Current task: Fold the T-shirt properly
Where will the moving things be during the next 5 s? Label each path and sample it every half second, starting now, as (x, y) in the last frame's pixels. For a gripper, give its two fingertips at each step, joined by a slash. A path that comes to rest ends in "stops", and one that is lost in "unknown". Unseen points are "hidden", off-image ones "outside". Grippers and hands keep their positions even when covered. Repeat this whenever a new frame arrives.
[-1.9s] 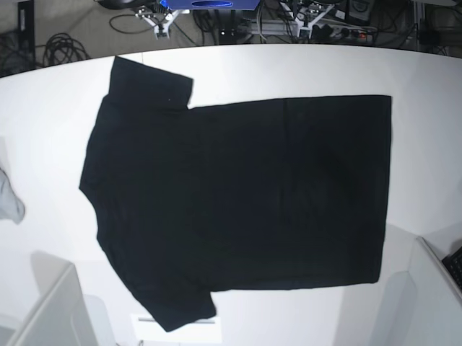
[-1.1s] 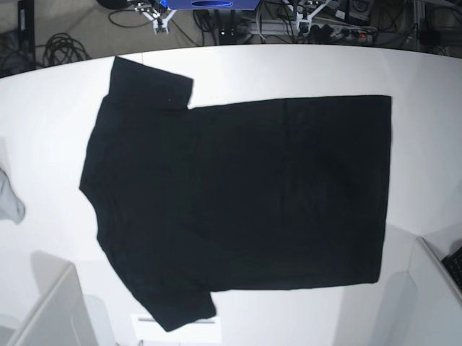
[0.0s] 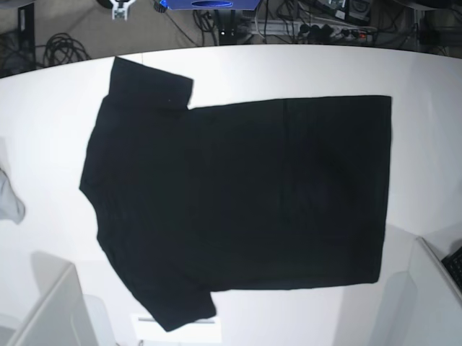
black T-shirt: (229, 193) (229, 193) (229, 193) (229, 193) (229, 193) (229, 193) (229, 193) (230, 190) (235, 169) (233, 161) (234, 175)
robot's left gripper: outside (359, 14)/(359, 14) (375, 56)/(375, 56) (415, 73)/(380, 76) (403, 88)/(371, 92) (408, 95)/(380, 104) (392, 110)/(365, 120) (369, 116)/(369, 116) (377, 86)/(377, 86) (378, 89)/(378, 89) (370, 123)/(370, 123)
robot's right gripper: outside (82, 27)/(82, 27) (105, 92)/(105, 92) (108, 104)/(95, 97) (127, 101)/(114, 95) (121, 96)/(121, 95) (121, 96)/(121, 95) (121, 96)/(121, 95) (109, 72)/(109, 72) (103, 88)/(103, 88) (102, 128)/(101, 128)

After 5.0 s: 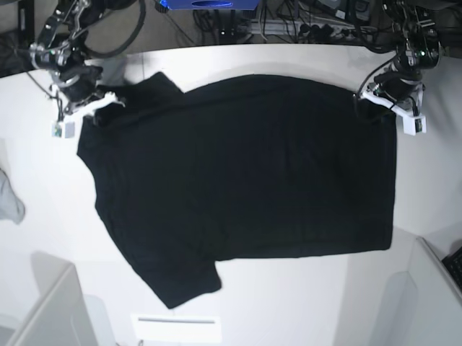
black T-shirt: (234, 175) (235, 187) (236, 191) (236, 193) (236, 193) (236, 193) (236, 193) (236, 193) (236, 193) (235, 191) (232, 174)
robot's left gripper: (370, 123)/(370, 123) (377, 137)/(377, 137) (382, 147)/(382, 147) (380, 156)/(380, 156) (381, 155)/(381, 156) (416, 157)/(385, 177) (410, 108)/(381, 126) (405, 105)/(378, 124) (401, 124)/(377, 145) (386, 132)/(384, 134) (387, 115)/(386, 116)
robot's right gripper: (102, 128)/(101, 128) (106, 153)/(105, 153) (120, 182)/(119, 181) (124, 191)/(124, 191) (126, 192)/(125, 192) (76, 192)/(67, 185) (87, 137)/(78, 124) (93, 147)/(86, 133) (92, 150)/(86, 137) (89, 144)/(87, 140) (79, 124)/(78, 123)

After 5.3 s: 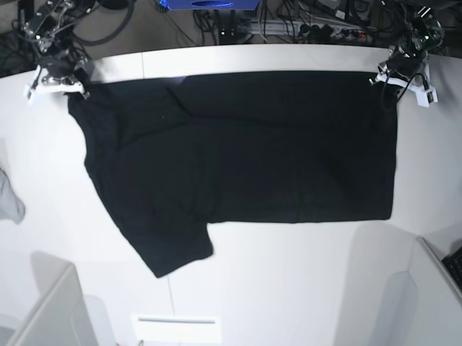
black T-shirt: (230, 155) (231, 148) (231, 142) (231, 136) stops
robot's left gripper: (388, 95)/(386, 96) (391, 83)/(389, 84) (398, 77)/(382, 84) (454, 86)/(427, 103) (447, 103)/(446, 103) (459, 89)/(459, 89) outside (460, 77)/(460, 77) (458, 145)/(432, 158) (412, 193)/(385, 202) (402, 202)/(377, 214)
robot's right gripper: (73, 102)/(72, 101) (83, 82)/(82, 81) (70, 79)/(63, 68) (65, 120)/(55, 110) (120, 211)/(104, 206) (143, 250)/(121, 243) (142, 239)/(121, 232) (133, 233)/(132, 233) stops

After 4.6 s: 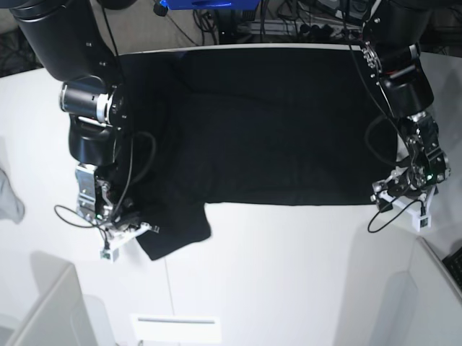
black T-shirt: (231, 136) (231, 136) (230, 134) (230, 132) (229, 124) (229, 112) (230, 106) (231, 102) (232, 99) stops
robot's left gripper: (407, 199)/(380, 208) (402, 201)/(377, 212) (389, 202)/(388, 202) (388, 194)/(387, 194) (395, 174)/(394, 174) (393, 142)/(392, 142) (403, 134)/(402, 134) (402, 129)/(401, 129) (402, 125)/(401, 125) (401, 119)/(400, 119) (418, 119)/(382, 120)
robot's right gripper: (134, 233)/(133, 233) (134, 233)/(133, 233) (131, 230)/(130, 230) (106, 236)/(105, 235) (98, 210)/(97, 210) (92, 181)/(91, 181) (93, 152)/(92, 152) (91, 132)/(90, 132) (85, 113)/(85, 113) (87, 109)/(87, 109) (89, 119)/(76, 117)

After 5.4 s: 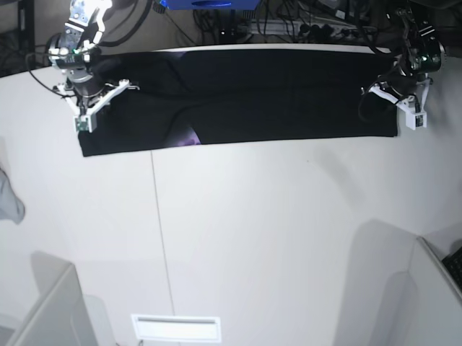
black T-shirt: (233, 97) (238, 135) (241, 164) (241, 164) (241, 164) (241, 164) (245, 164) (257, 164) (252, 164) (234, 164) (230, 164)
robot's left gripper: (381, 110)/(381, 110) (380, 135)/(380, 135) (382, 173)/(382, 173) (389, 168)/(389, 168) (420, 159)/(404, 165) (404, 163)/(380, 173) (389, 164)/(387, 165) (413, 176)/(411, 176) (382, 171)/(379, 171) (321, 163)/(318, 163) (289, 169)/(286, 168)
robot's right gripper: (107, 119)/(106, 119) (112, 148)/(111, 148) (118, 178)/(118, 178) (108, 176)/(107, 176) (109, 166)/(109, 166) (110, 159)/(110, 159) (110, 155)/(109, 155) (113, 147)/(113, 147) stops

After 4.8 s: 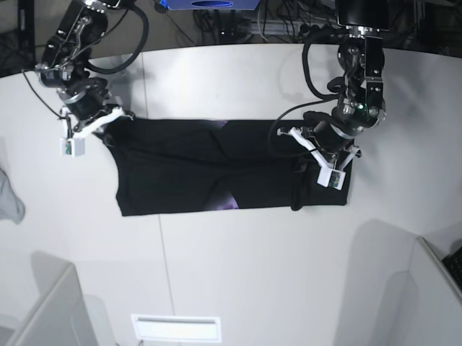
black T-shirt: (230, 164) (229, 164) (227, 164) (226, 164) (225, 164) (225, 164) (225, 164) (225, 164) (225, 164) (224, 165) (218, 167)
robot's left gripper: (297, 170)/(294, 170) (284, 172)/(282, 172) (277, 177)/(274, 177) (266, 175)/(263, 174) (265, 175)/(262, 174) (272, 181)/(244, 173) (342, 178)/(308, 177) (399, 149)/(399, 149) (393, 158)/(393, 158) (357, 166)/(357, 166) (335, 171)/(335, 171)
robot's right gripper: (114, 150)/(113, 150) (112, 153)/(112, 153) (113, 156)/(113, 156) (113, 156)/(113, 156) (114, 156)/(113, 156) (113, 156)/(113, 156) (115, 165)/(106, 164) (123, 183)/(101, 174) (143, 178)/(121, 171) (148, 174)/(137, 171) (139, 180)/(137, 179)

